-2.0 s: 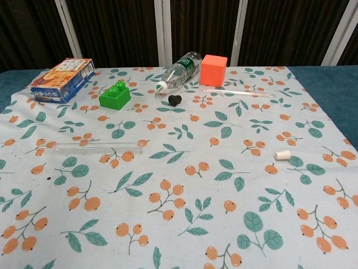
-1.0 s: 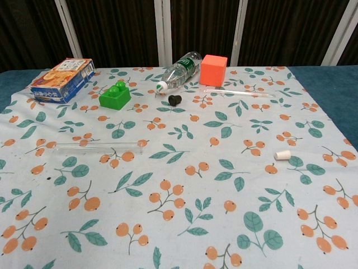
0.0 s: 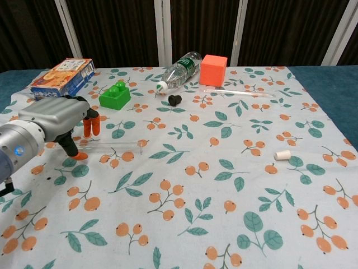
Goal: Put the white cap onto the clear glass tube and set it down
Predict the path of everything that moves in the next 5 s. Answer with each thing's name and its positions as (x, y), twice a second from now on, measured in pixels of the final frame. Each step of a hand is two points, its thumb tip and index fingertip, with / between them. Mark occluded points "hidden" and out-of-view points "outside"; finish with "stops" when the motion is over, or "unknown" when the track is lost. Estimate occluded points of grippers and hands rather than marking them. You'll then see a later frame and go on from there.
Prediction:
clear glass test tube: (98, 149) (98, 149) (98, 149) (107, 143) (117, 126) (114, 103) (110, 82) (110, 75) (109, 74) (107, 73) (104, 75)
left robot hand: (87, 156)/(87, 136) (92, 155)/(90, 139) (95, 152)/(91, 142) (104, 147)/(97, 140) (115, 133)/(109, 126) (109, 111)/(103, 104) (101, 91)/(96, 84) (99, 85)/(94, 78) (97, 84)/(93, 77) (96, 83)/(91, 77) (93, 84)/(89, 77)
right robot hand: outside outside outside outside outside outside (331, 155)/(315, 127) (301, 161)/(292, 141) (289, 159)/(283, 142) (288, 160)/(281, 146) (286, 158)/(283, 148)

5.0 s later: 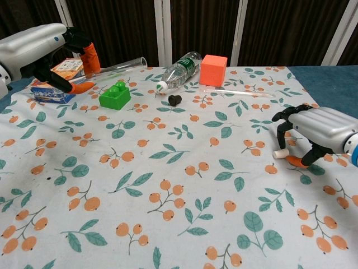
clear glass test tube: (104, 75) (106, 76) (131, 81) (165, 85) (168, 87) (170, 92) (173, 94) (177, 94) (178, 94) (179, 98) (181, 99)
white cap: (281, 154) (279, 145) (281, 83) (271, 40) (254, 50) (243, 55) (229, 53) (229, 55) (230, 58) (228, 63) (226, 65)
left robot hand: (93, 84)/(89, 77) (96, 86)/(91, 80) (126, 90)/(121, 86) (162, 94)/(154, 92) (164, 95)/(157, 94) (167, 101)/(159, 99) (170, 103)/(162, 101) (175, 103)/(166, 101) (176, 103)/(167, 101) (176, 105)/(167, 104) (179, 107)/(170, 105)
right robot hand: (286, 158)/(283, 148) (284, 149)/(280, 139) (287, 89)/(285, 77) (278, 45)/(274, 32) (262, 54)/(256, 41) (250, 59)/(244, 48) (237, 57)/(230, 45) (237, 59)/(230, 47) (236, 62)/(230, 50) (235, 67)/(229, 55) (233, 69)/(227, 57)

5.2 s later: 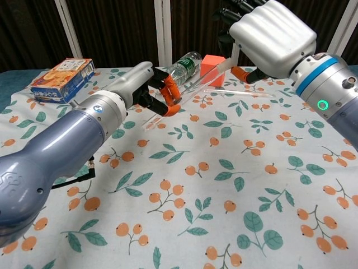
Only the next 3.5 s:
clear glass test tube: (182, 99) (183, 99) (184, 99) (184, 99) (170, 110) (153, 127) (142, 141) (143, 145)
white cap: (225, 66) (225, 68) (226, 66) (227, 67) (216, 88) (200, 119) (189, 145) (189, 145)
left robot hand: (180, 107)/(171, 105) (182, 106)/(173, 104) (184, 105)/(174, 104) (184, 105)/(174, 104) (170, 116)/(161, 114) (153, 131)/(146, 127) (141, 140)/(137, 131) (131, 134)/(133, 112)
right robot hand: (232, 69)/(227, 57) (233, 71)/(227, 60) (232, 70)/(221, 56) (238, 72)/(214, 39) (257, 60)/(227, 11) (270, 49)/(245, 0) (277, 48)/(258, 0) (286, 53)/(270, 0)

